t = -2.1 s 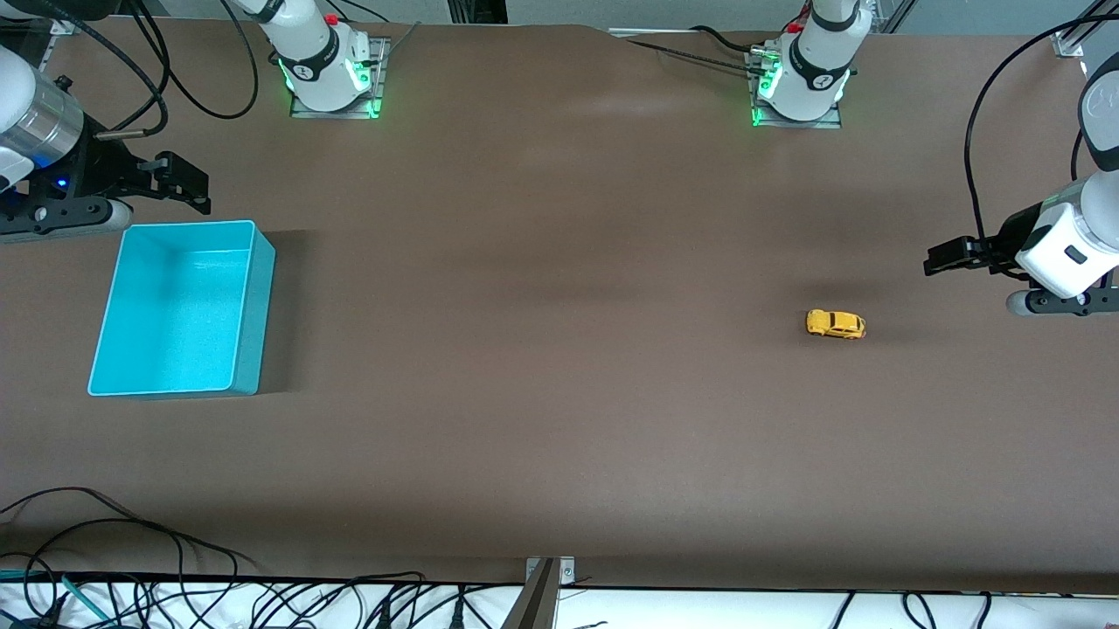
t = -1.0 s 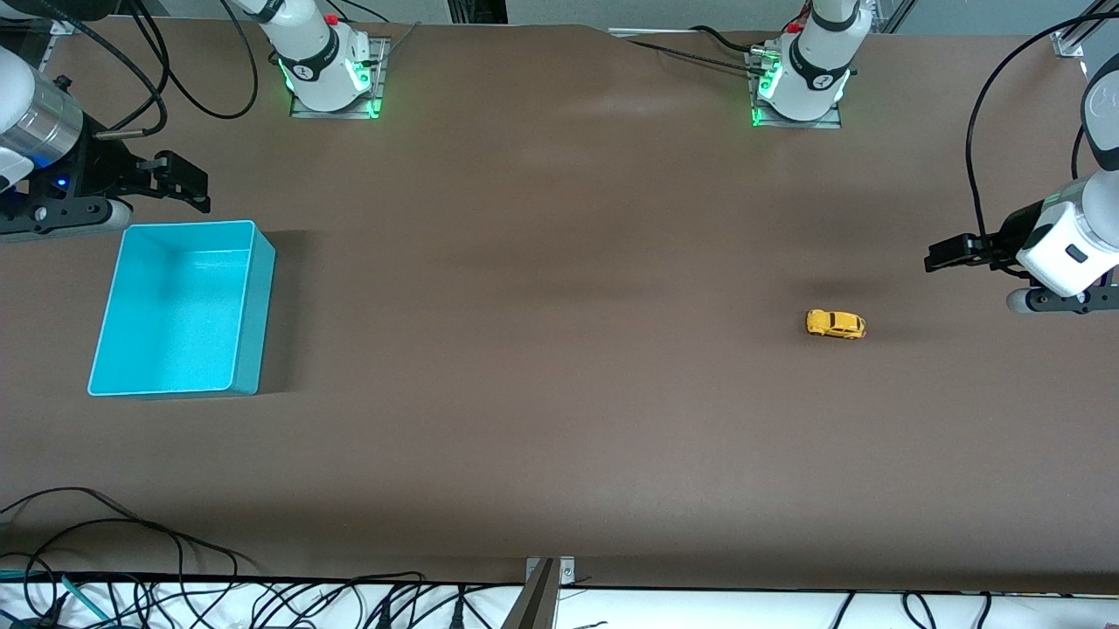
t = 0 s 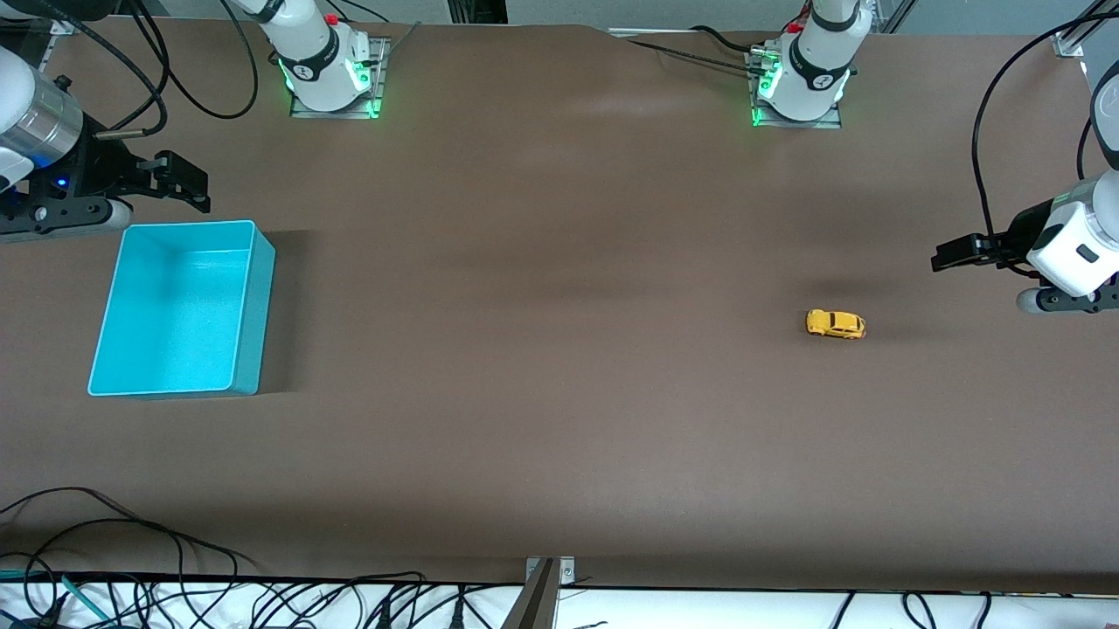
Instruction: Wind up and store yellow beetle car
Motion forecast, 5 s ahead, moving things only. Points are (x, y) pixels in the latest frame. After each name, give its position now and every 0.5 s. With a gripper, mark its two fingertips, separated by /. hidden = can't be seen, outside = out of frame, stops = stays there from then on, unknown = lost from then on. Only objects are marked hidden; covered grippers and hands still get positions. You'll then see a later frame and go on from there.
robot's left gripper: (935, 264)/(994, 262) (935, 264)/(994, 262) (934, 264)/(993, 262) (932, 263)/(990, 261) (930, 263)/(989, 260) (917, 286)/(966, 263) (894, 323)/(916, 280) (875, 333)/(888, 288) (857, 345)/(865, 301) (835, 344)/(843, 301) (831, 338)/(838, 305)

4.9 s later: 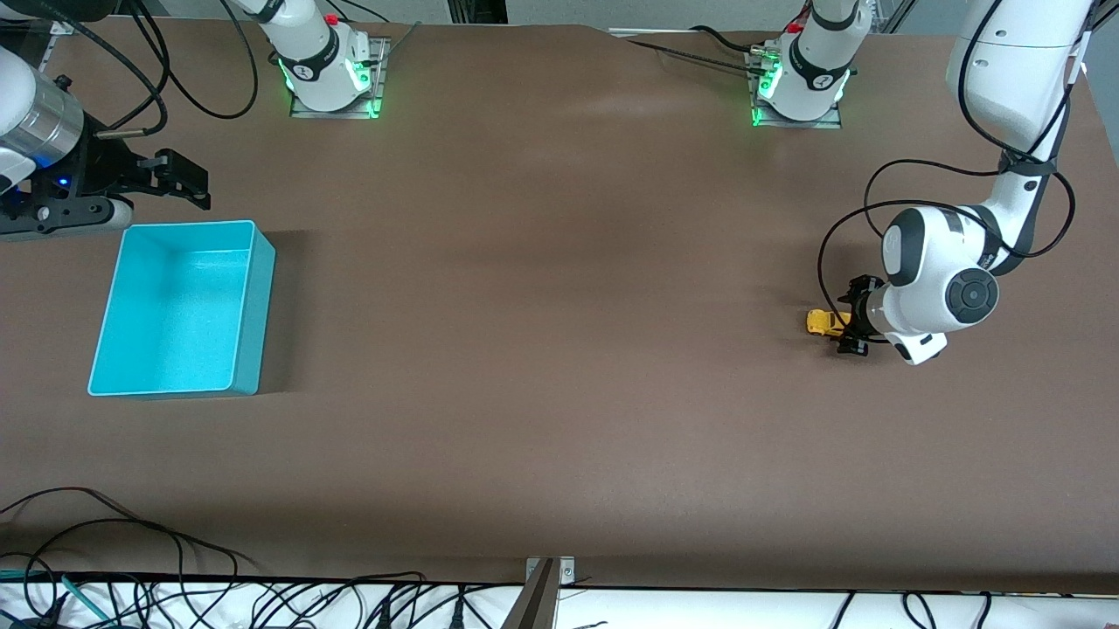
yellow beetle toy car: (836, 323) (834, 322) (798, 324) (771, 326) (781, 329) (804, 330) (833, 330) (845, 331) (857, 331) (869, 332) (814, 329)
robot's left gripper: (832, 340)/(839, 303) (831, 332)/(835, 312) (805, 336)/(807, 315) (766, 336)/(767, 316) (777, 338)/(777, 318) (803, 340)/(803, 319) (830, 341)/(830, 321) (850, 342)/(850, 322) (868, 343)/(869, 323) (864, 346)/(865, 319) (860, 352)/(861, 315)

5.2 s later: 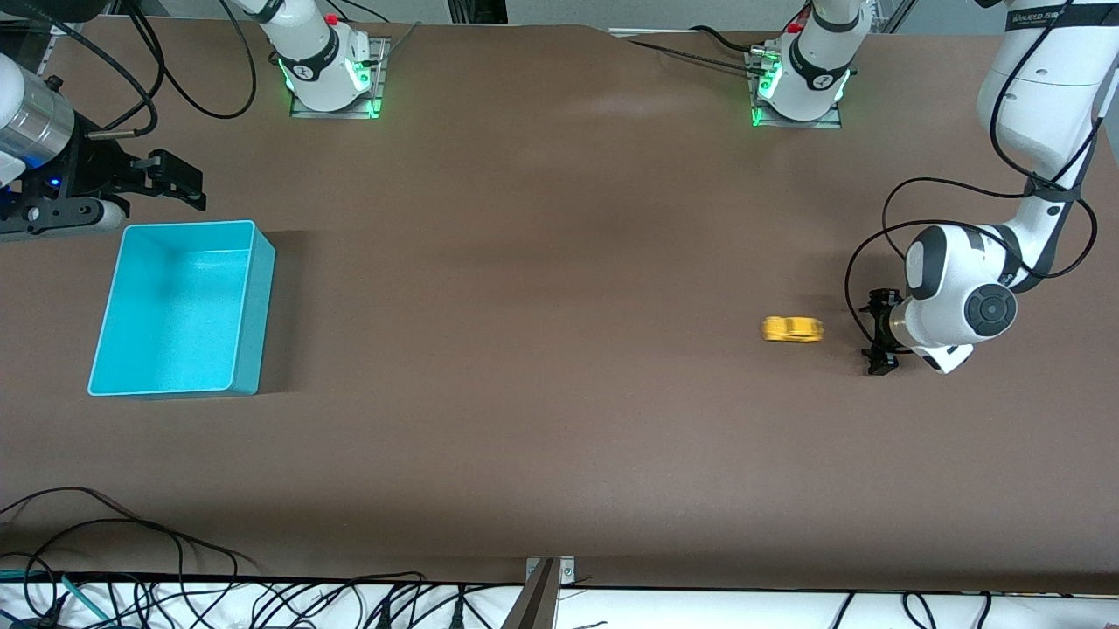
yellow beetle toy car: (794, 328) (587, 325) (395, 320) (315, 318) stops
robot's left gripper: (861, 355)/(862, 313) (870, 368)/(874, 323) (888, 356)/(910, 314) (905, 331)/(951, 305) (901, 325)/(953, 306) (897, 324)/(949, 306) (898, 322)/(952, 307) (906, 306)/(961, 297) (911, 301)/(967, 294) stops
robot's right gripper: (130, 211)/(199, 203) (129, 211)/(199, 203) (129, 211)/(199, 203) (129, 211)/(198, 203) (127, 211)/(196, 203) (123, 211)/(192, 205) (146, 231)/(212, 224) (171, 243)/(233, 234) (202, 287)/(255, 263) (238, 315)/(275, 275) (271, 318)/(294, 273)

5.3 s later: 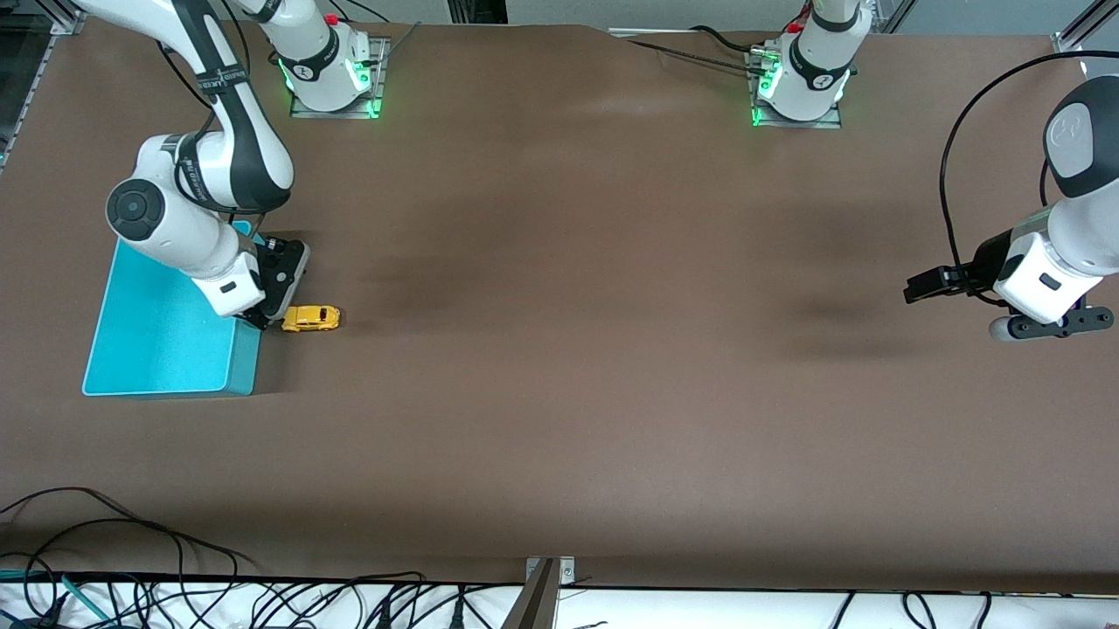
yellow beetle toy car: (311, 318) (311, 318) (311, 318) (311, 318) (311, 318) (311, 316) (308, 313) (295, 292) (261, 266) (210, 269) (193, 279)
robot's right gripper: (279, 318)/(298, 273) (292, 320)/(305, 277) (302, 326)/(310, 285) (305, 330)/(312, 289) (306, 330)/(312, 290) (310, 324)/(312, 302) (309, 323)/(311, 305) (292, 302)/(293, 282) (257, 274)/(258, 253) (203, 275)/(201, 254) (177, 295)/(173, 275)

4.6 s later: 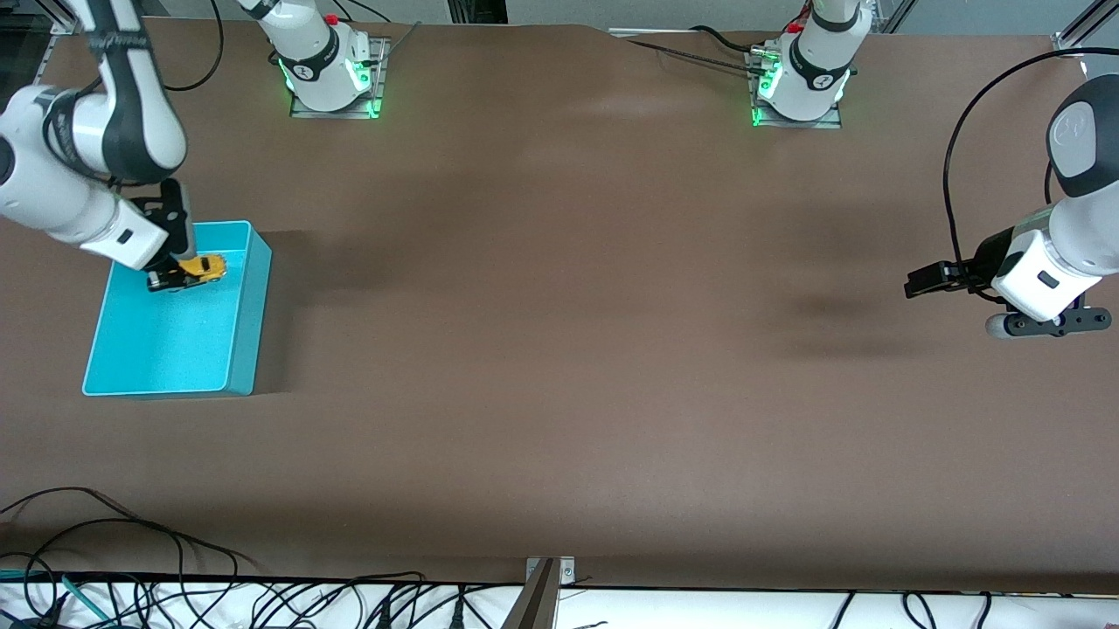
robot's right gripper: (194, 279)/(192, 259) (180, 296)/(176, 276) (196, 296)/(192, 278) (187, 314)/(181, 272) (181, 293)/(177, 244) (186, 283)/(191, 231) (160, 275)/(194, 230) (165, 252)/(221, 230) (157, 218)/(224, 205) (129, 211)/(201, 198) (132, 212)/(202, 200)

